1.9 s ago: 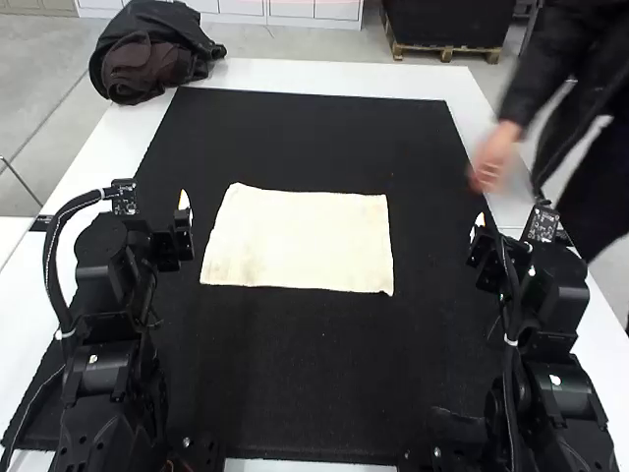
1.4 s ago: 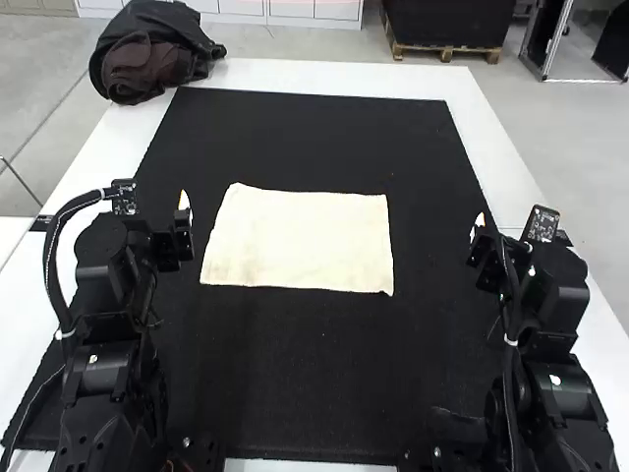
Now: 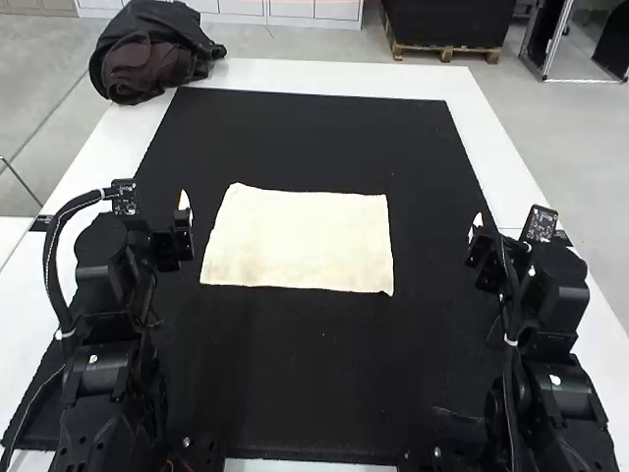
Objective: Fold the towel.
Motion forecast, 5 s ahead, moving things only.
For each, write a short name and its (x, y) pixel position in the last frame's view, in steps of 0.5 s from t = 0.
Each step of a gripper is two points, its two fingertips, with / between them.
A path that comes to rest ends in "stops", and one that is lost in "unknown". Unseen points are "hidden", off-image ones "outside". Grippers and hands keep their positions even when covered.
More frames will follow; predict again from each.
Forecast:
robot's left gripper: (133, 203)/(184, 196) (133, 203)/(184, 196) (133, 203)/(185, 196) (133, 202)/(184, 195) (101, 133)/(165, 139) (96, 8)/(160, 22) (144, 143)/(190, 152) (180, 196)/(220, 202) (196, 205)/(233, 208) (203, 199)/(237, 201) (207, 196)/(239, 198)
robot's right gripper: (481, 216)/(532, 227) (481, 216)/(532, 227) (481, 216)/(532, 227) (482, 214)/(533, 225) (503, 165)/(563, 163) (497, 55)/(555, 43) (426, 182)/(464, 184) (414, 186)/(451, 189) (386, 207)/(418, 207) (378, 203)/(408, 202) (374, 200)/(402, 200)

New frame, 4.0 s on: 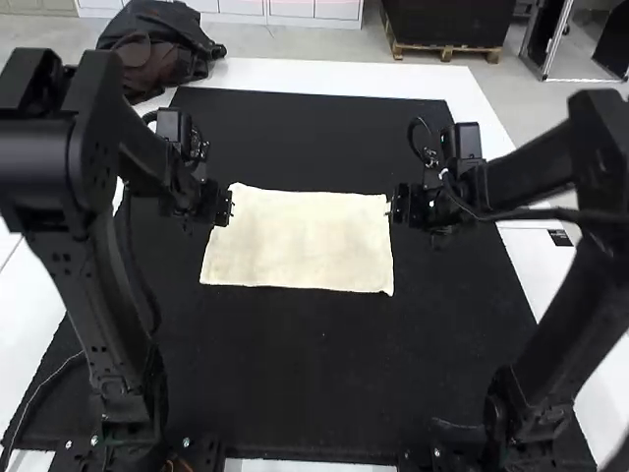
robot's left gripper: (196, 205)/(233, 208) (203, 199)/(237, 201) (207, 196)/(239, 198) (208, 198)/(240, 199) (207, 194)/(240, 196) (214, 201)/(233, 203) (227, 199)/(227, 199) (224, 178)/(224, 178) (223, 172)/(223, 172) (218, 179)/(218, 179) (215, 196)/(215, 196)
robot's right gripper: (386, 207)/(418, 207) (378, 203)/(408, 202) (374, 200)/(402, 200) (371, 205)/(399, 204) (364, 205)/(391, 203) (372, 205)/(388, 202) (384, 203)/(384, 203) (389, 186)/(389, 186) (394, 190)/(394, 190) (394, 193)/(394, 193) (397, 215)/(397, 215)

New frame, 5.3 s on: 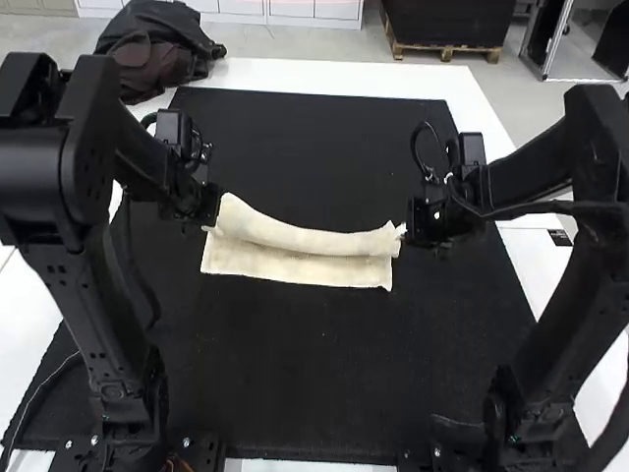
cream towel: (298, 251) (297, 259) (298, 261) (298, 261) (298, 261) (298, 261) (297, 261) (308, 257) (314, 253) (310, 246) (295, 245)
robot's left gripper: (214, 208)/(214, 208) (210, 233)/(211, 233) (192, 255)/(219, 260) (172, 229)/(213, 234) (165, 235)/(207, 238) (161, 220)/(204, 222) (160, 216)/(203, 217) (150, 209)/(194, 208) (150, 210)/(194, 209) (149, 205)/(193, 204) (149, 211)/(193, 210)
robot's right gripper: (398, 227)/(398, 227) (400, 249)/(400, 249) (392, 256)/(413, 255) (389, 236)/(419, 237) (372, 243)/(402, 243) (371, 254)/(400, 254) (378, 258)/(378, 258) (391, 245)/(391, 245) (392, 218)/(392, 218) (364, 200)/(364, 200) (327, 186)/(327, 186)

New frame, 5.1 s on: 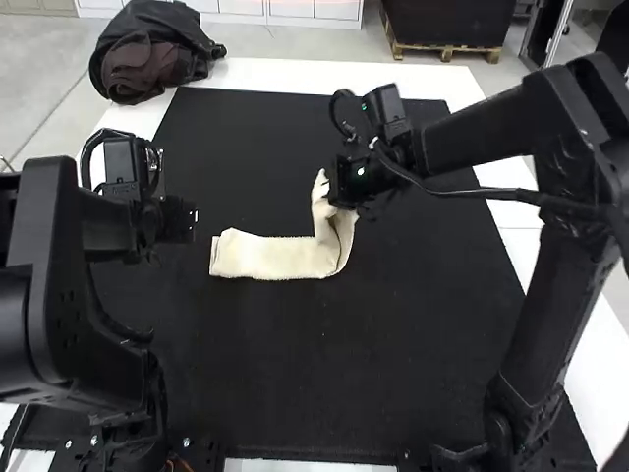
cream towel: (292, 245) (278, 248) (267, 251) (262, 249) (254, 246) stops
robot's left gripper: (148, 210)/(192, 209) (147, 214)/(192, 213) (145, 223)/(189, 221) (145, 222)/(189, 220) (145, 222)/(189, 220) (145, 223)/(189, 221) (145, 225)/(189, 223) (144, 221)/(189, 219) stops
robot's right gripper: (317, 191)/(317, 191) (279, 211)/(279, 211) (253, 217)/(253, 217) (237, 220)/(237, 220) (196, 194)/(221, 191) (194, 198)/(223, 198) (209, 249)/(236, 234) (212, 184)/(240, 175) (275, 206)/(275, 206) (263, 226)/(263, 226) (261, 232)/(261, 232)

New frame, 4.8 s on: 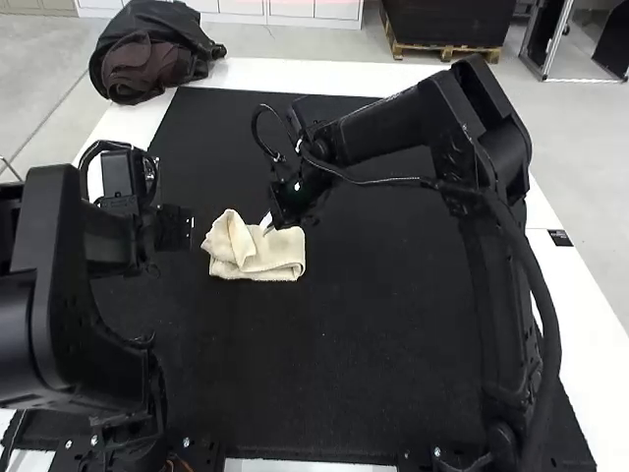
robot's right gripper: (260, 224)/(260, 224) (262, 243)/(262, 243) (250, 252)/(250, 252) (218, 243)/(218, 243) (216, 250)/(216, 250) (231, 205)/(231, 205) (238, 218)/(238, 218) (236, 235)/(236, 235) (233, 232)/(233, 232) (227, 237)/(227, 237) (219, 246)/(219, 246)

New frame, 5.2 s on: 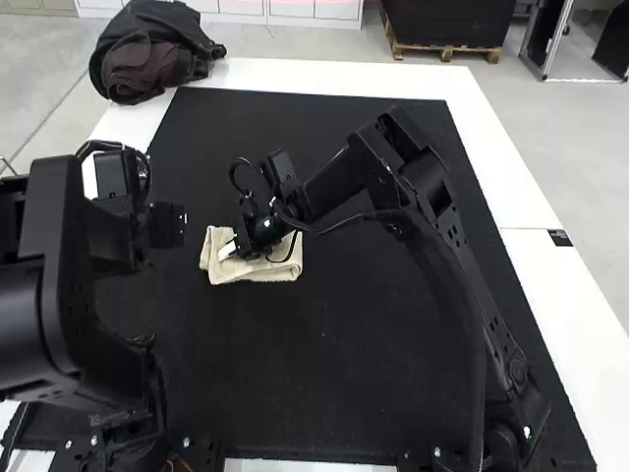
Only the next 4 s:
robot's left gripper: (135, 215)/(181, 211) (130, 187)/(176, 184) (116, 118)/(165, 114) (102, 6)/(161, 5) outside outside outside (71, 100)/(143, 98) (106, 189)/(161, 174)
robot's right gripper: (218, 252)/(218, 252) (218, 254)/(218, 254) (204, 124)/(204, 124) outside outside outside outside (526, 120)/(596, 126) (484, 213)/(536, 220)

